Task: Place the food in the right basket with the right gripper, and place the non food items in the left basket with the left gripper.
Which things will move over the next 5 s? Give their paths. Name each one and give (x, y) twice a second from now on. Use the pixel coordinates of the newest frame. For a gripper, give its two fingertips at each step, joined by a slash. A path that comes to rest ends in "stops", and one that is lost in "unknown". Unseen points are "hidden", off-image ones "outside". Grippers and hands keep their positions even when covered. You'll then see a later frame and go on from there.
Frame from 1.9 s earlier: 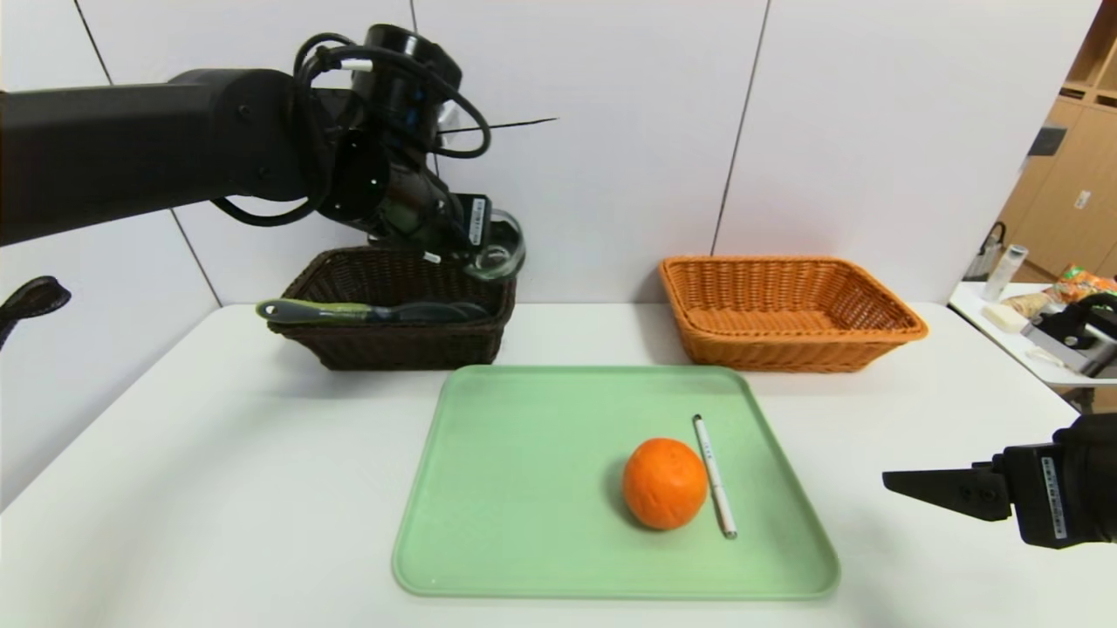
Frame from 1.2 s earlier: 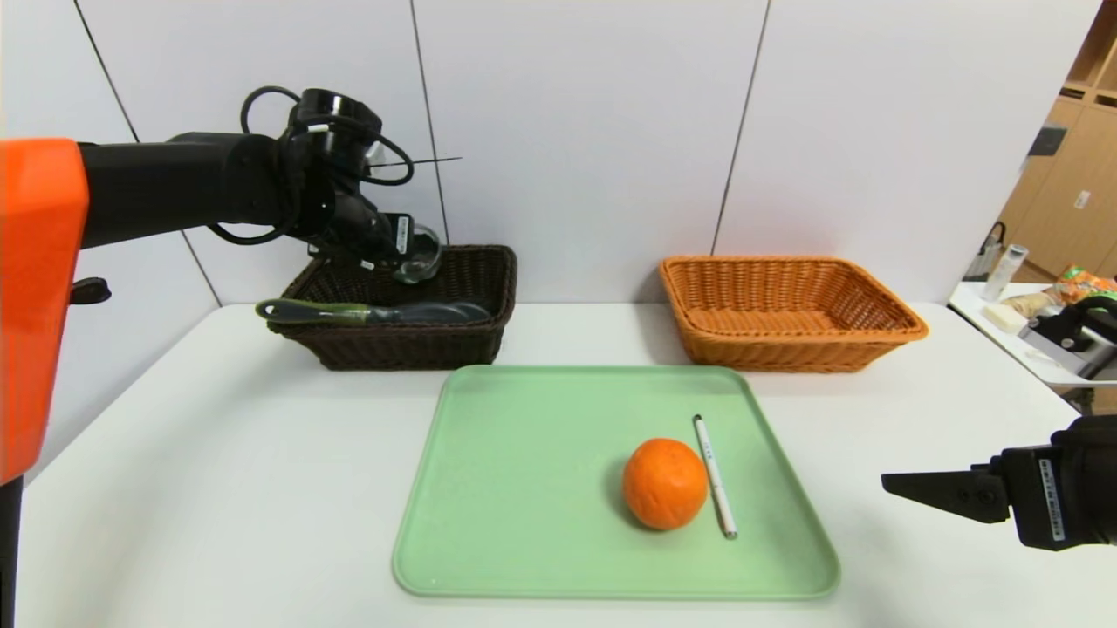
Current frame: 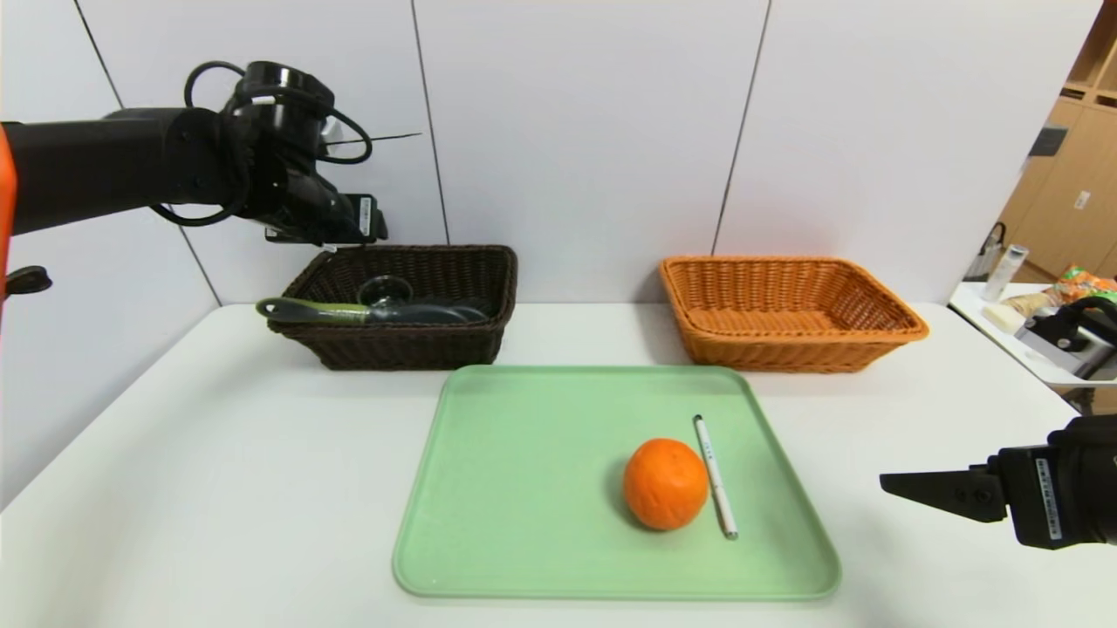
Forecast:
orange fruit: (665, 483) (665, 483) (665, 483) (665, 483) (665, 483) (665, 483) (665, 483) (662, 483) (658, 451) (697, 334) (745, 247)
left gripper: (387, 232)/(326, 239) (449, 283)/(385, 287) (511, 335)/(443, 335) (527, 383)/(465, 373) (524, 440)/(471, 415) (533, 462)/(482, 433) stops
right gripper: (878, 481)/(885, 476) (875, 472)/(882, 467) (873, 462)/(880, 457) (808, 454)/(826, 446) (723, 448)/(756, 436) (658, 456)/(702, 431) (632, 490)/(681, 454) (625, 510)/(673, 465) (626, 475)/(674, 434) (664, 352)/(712, 321) (712, 261)/(759, 238)

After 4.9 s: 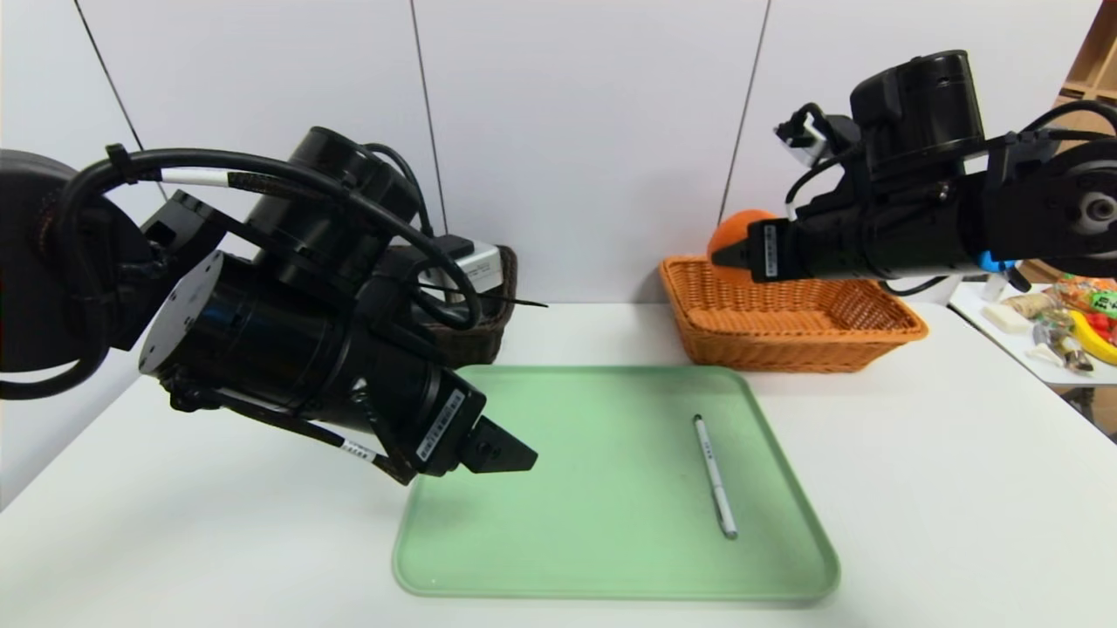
orange fruit: (743, 242) (749, 259) (754, 276) (751, 297) (753, 305) stops
left gripper: (538, 461)/(487, 431) (540, 453)/(489, 425) (543, 445)/(490, 419) (543, 445)/(490, 419) (542, 437)/(489, 412) (546, 429)/(492, 405) (575, 407)/(519, 387) (642, 411)/(582, 395) (726, 439)/(661, 426) (771, 453)/(703, 442) (771, 463)/(701, 459)
right gripper: (710, 258)/(757, 234) (718, 270)/(763, 250) (726, 283)/(768, 267) (723, 301)/(772, 287) (723, 300)/(775, 288) (755, 262)/(805, 252) (853, 242)/(903, 232) (913, 269)/(967, 254) (934, 314)/(989, 294) (928, 330)/(985, 310) (925, 335)/(982, 315)

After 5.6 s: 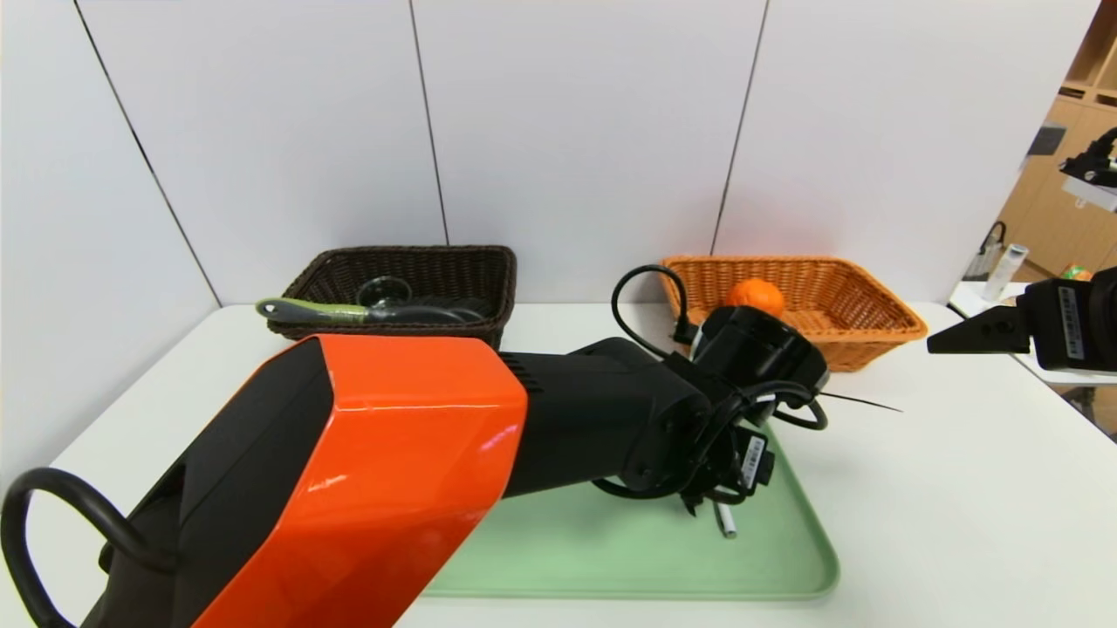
white pen: (714, 476) (714, 476) (714, 476) (709, 476) (688, 452) (617, 376) (500, 297) (418, 261) (398, 267) (412, 262) (407, 272)
left gripper: (764, 476)/(693, 483) (750, 485)/(688, 488) (741, 485)/(691, 488) (718, 482)/(695, 485) (697, 454)/(685, 456) (625, 376)/(613, 377) (510, 298)/(499, 295) (433, 263)/(422, 256) (414, 270)/(405, 263) (425, 266)/(416, 258) (431, 272)/(417, 263)
right gripper: (927, 344)/(983, 323) (925, 343)/(983, 322) (925, 341)/(982, 321) (925, 340)/(981, 319) (926, 340)/(982, 319) (927, 339)/(983, 319) (923, 341)/(980, 321) (915, 346)/(973, 325) (909, 347)/(967, 326) (889, 344)/(950, 323) (871, 349)/(934, 328)

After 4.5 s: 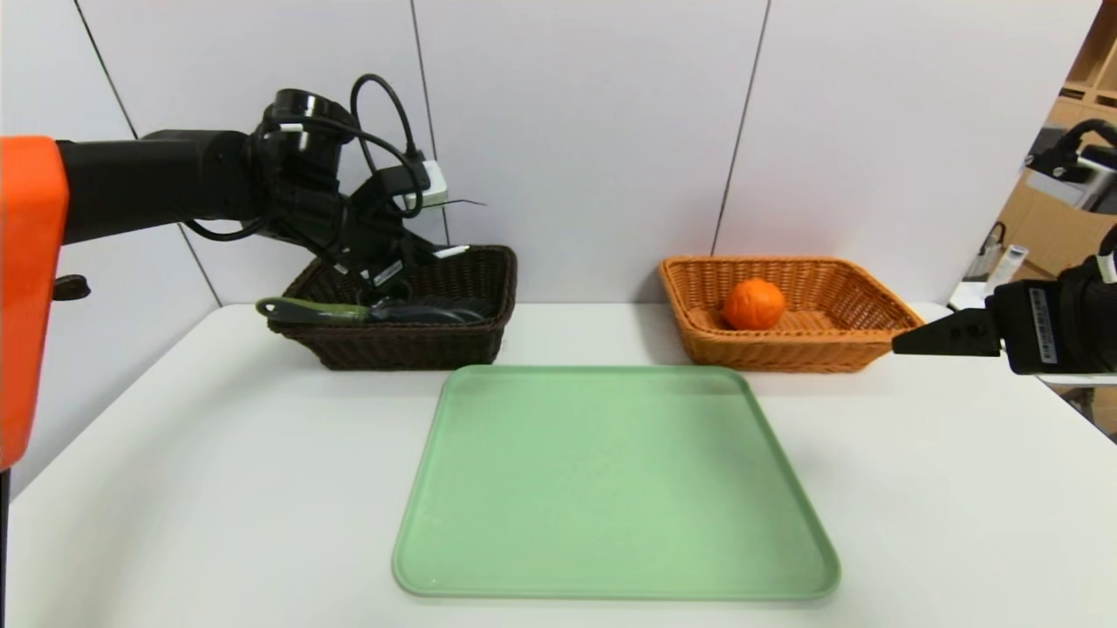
left gripper: (424, 265)/(415, 258) (431, 272)/(417, 263) (429, 264)/(404, 253) (426, 255)/(390, 241) (442, 293)/(400, 277) (439, 352)/(385, 326) (353, 477)/(272, 427) (210, 522)/(116, 464) (143, 563)/(38, 502) outside outside
right gripper: (890, 344)/(951, 323) (872, 349)/(935, 328) (866, 339)/(929, 319) (861, 329)/(924, 309) (842, 346)/(911, 326) (838, 376)/(919, 354) (965, 457)/(1027, 412) (1115, 494)/(1091, 434) outside outside outside

